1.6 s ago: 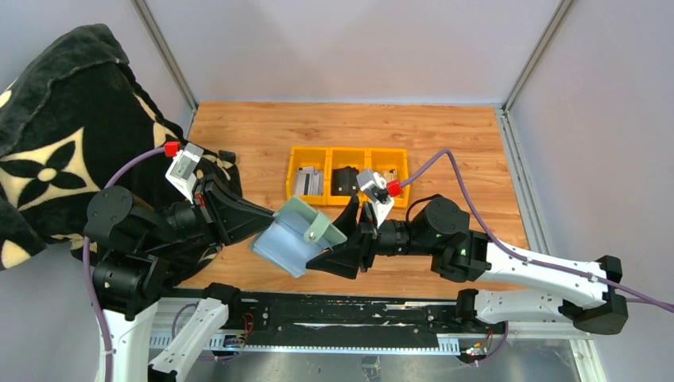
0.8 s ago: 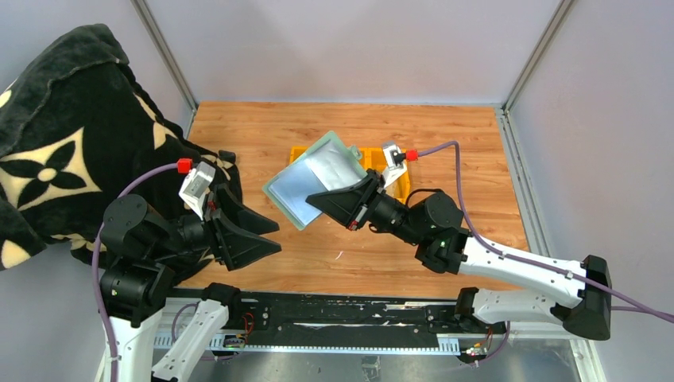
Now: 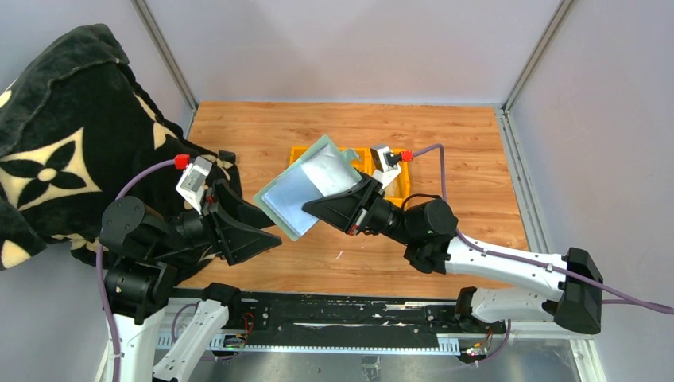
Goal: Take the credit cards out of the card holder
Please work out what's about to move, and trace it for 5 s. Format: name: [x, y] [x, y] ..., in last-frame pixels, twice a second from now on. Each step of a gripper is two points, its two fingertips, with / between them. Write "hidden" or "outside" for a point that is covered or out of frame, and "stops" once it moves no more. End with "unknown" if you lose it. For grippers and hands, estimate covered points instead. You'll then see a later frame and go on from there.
green card holder: [307, 187] [304, 190] [300, 193] [297, 197] [294, 200] [291, 202] [282, 198] [269, 224] [271, 244] [271, 249] [277, 247]
robot's left gripper: [280, 217]/[282, 235] [280, 215]/[281, 223] [279, 220]/[279, 221] [275, 226]/[275, 227] [274, 233]/[274, 233] [273, 241]/[273, 245] [269, 226]/[269, 226] [244, 217]/[244, 217] [244, 219]/[244, 219] [245, 230]/[245, 230] [246, 229]/[246, 229]
robot's right gripper: [303, 203]/[303, 203] [299, 206]/[299, 206] [296, 210]/[295, 209] [301, 210]/[301, 209] [300, 211]/[300, 211] [298, 215]/[298, 215] [299, 215]/[296, 212] [330, 202]/[340, 187] [300, 225]/[316, 204] [265, 251]/[283, 222] [266, 241]/[273, 231]

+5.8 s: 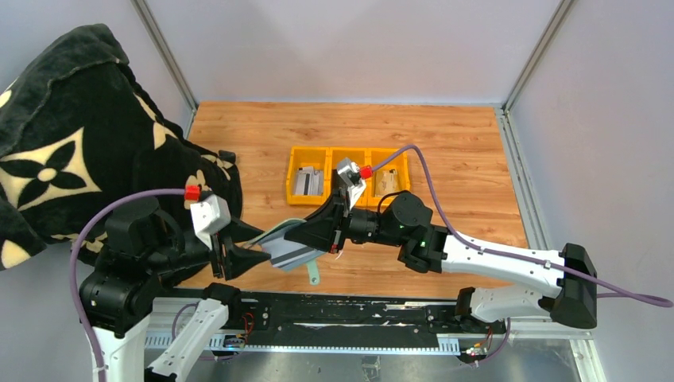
green card holder: [286, 243] [287, 238] [290, 247] [291, 247] [284, 221] [280, 223] [282, 224] [292, 217] [294, 221] [298, 219] [299, 213]
silver credit card with black stripe: [292, 251] [292, 254] [295, 259] [296, 258] [281, 233] [279, 235] [279, 233] [284, 225] [284, 230] [287, 225] [288, 219]
robot's left gripper: [266, 233]/[272, 252] [273, 228]/[273, 228] [280, 239]/[280, 239] [275, 222]/[283, 255] [281, 223]/[283, 236] [282, 222]/[283, 223] [277, 221]/[282, 236] [281, 234]/[284, 257] [284, 248]/[283, 252] [285, 245]/[285, 248] [286, 232]/[286, 234]
robot's right gripper: [285, 232]/[285, 231] [285, 243]/[286, 232] [278, 240]/[278, 237] [286, 236]/[286, 236] [295, 204]/[295, 204] [274, 216]/[278, 199] [290, 222]/[290, 222] [302, 213]/[302, 213] [303, 218]/[303, 218] [315, 210]/[319, 197] [309, 212]/[311, 196]

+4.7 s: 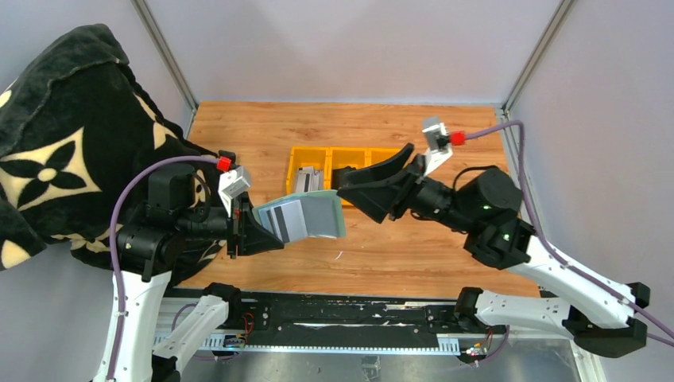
green card holder: [300, 216] [299, 212] [298, 209] [295, 210] [293, 213] [294, 226] [297, 232] [296, 233] [298, 235] [295, 239] [286, 243]
silver credit card with black stripe: [288, 222] [289, 217] [290, 215] [288, 217] [284, 222] [284, 234] [291, 238] [289, 240] [291, 242] [289, 245] [280, 253]
robot's left gripper: [285, 240]/[285, 242] [286, 232]/[287, 234] [287, 237]/[288, 239] [287, 239]/[287, 241] [285, 242]/[285, 245] [288, 246]/[287, 254] [287, 252]/[285, 257] [286, 254]/[285, 258] [285, 254]/[284, 258] [286, 252]/[283, 263] [287, 256]/[281, 271]
robot's right gripper: [337, 189]/[342, 176] [297, 229]/[302, 216] [302, 230]/[306, 219] [298, 220]/[303, 210] [295, 219]/[295, 218] [293, 231]/[293, 231] [302, 236]/[302, 236] [300, 236]/[300, 235] [311, 235]/[311, 235] [298, 243]/[298, 243] [288, 246]/[288, 246]

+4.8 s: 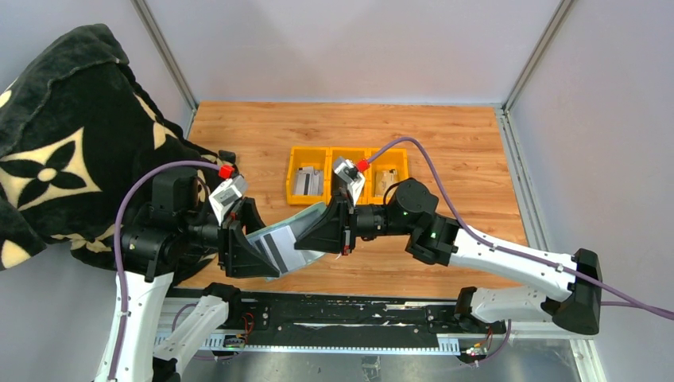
silver credit card with black stripe: [282, 249] [278, 256] [283, 252] [300, 242] [332, 204] [345, 163] [317, 169] [310, 180] stops
robot's left gripper: [287, 253]/[281, 270] [284, 264]/[282, 269] [284, 264]/[283, 268] [284, 261]/[283, 264] [284, 260]/[283, 263] [283, 255]/[282, 258] [283, 253]/[283, 256] [283, 253]/[283, 256] [283, 256]/[282, 259] [284, 256]/[284, 259] [286, 251]/[286, 254]
robot's right gripper: [294, 244]/[294, 244] [287, 248]/[287, 248] [291, 245]/[291, 241] [291, 243]/[291, 243] [343, 192]/[343, 192] [345, 159]/[345, 159] [308, 161]/[308, 161] [301, 171]/[301, 171] [293, 148]/[314, 149] [328, 173]/[335, 154] [304, 247]/[303, 219]

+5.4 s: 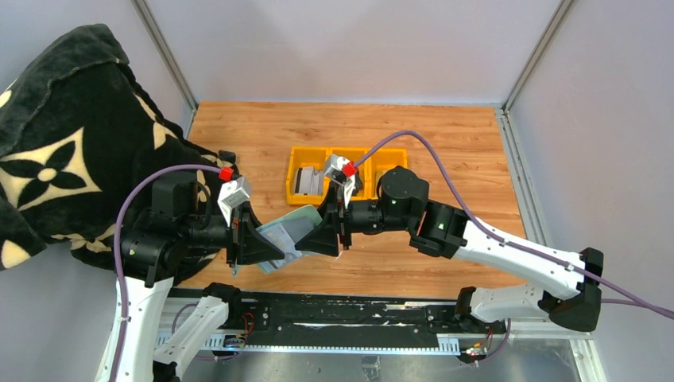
green card holder: [286, 238] [290, 238] [294, 237] [295, 238] [295, 240] [295, 241] [294, 241] [292, 252] [289, 266] [287, 272] [292, 262]
robot's left gripper: [285, 250]/[286, 253] [286, 245]/[285, 262] [285, 254]/[283, 265] [284, 259]/[283, 263] [284, 253]/[283, 266] [283, 259]/[282, 267] [282, 258]/[282, 263] [281, 255]/[281, 263] [279, 251]/[280, 260] [280, 240]/[281, 259] [266, 227]/[275, 260]
robot's right gripper: [295, 245]/[297, 231] [304, 230]/[304, 230] [304, 228]/[304, 228] [304, 231]/[304, 231] [303, 234]/[303, 234] [303, 235]/[303, 235] [302, 238]/[302, 238] [297, 244]/[297, 244] [297, 255]/[297, 255] [292, 278]/[292, 278] [300, 262]/[300, 262]

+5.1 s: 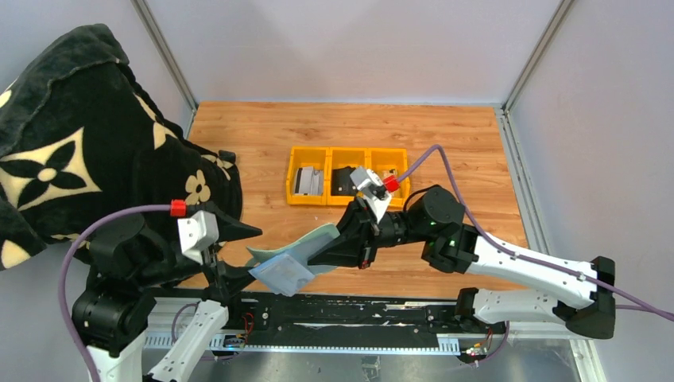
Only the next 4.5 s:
green card holder: [294, 260] [292, 257] [285, 256] [284, 258] [283, 261] [283, 264] [283, 269] [281, 273] [276, 276] [268, 279]
robot's left gripper: [262, 229]/[272, 266] [261, 237]/[269, 286] [266, 239]/[271, 287] [266, 240]/[270, 288] [267, 244]/[270, 292] [267, 241]/[271, 285] [266, 247]/[269, 289] [265, 252]/[266, 296] [265, 249]/[267, 293] [266, 258]/[267, 267]
robot's right gripper: [307, 258]/[307, 258] [309, 255]/[309, 255] [300, 256]/[300, 256] [300, 257]/[300, 257] [299, 260]/[299, 260] [296, 263]/[296, 263] [300, 273]/[300, 273] [297, 274]/[297, 274] [290, 278]/[290, 278] [285, 281]/[276, 255]

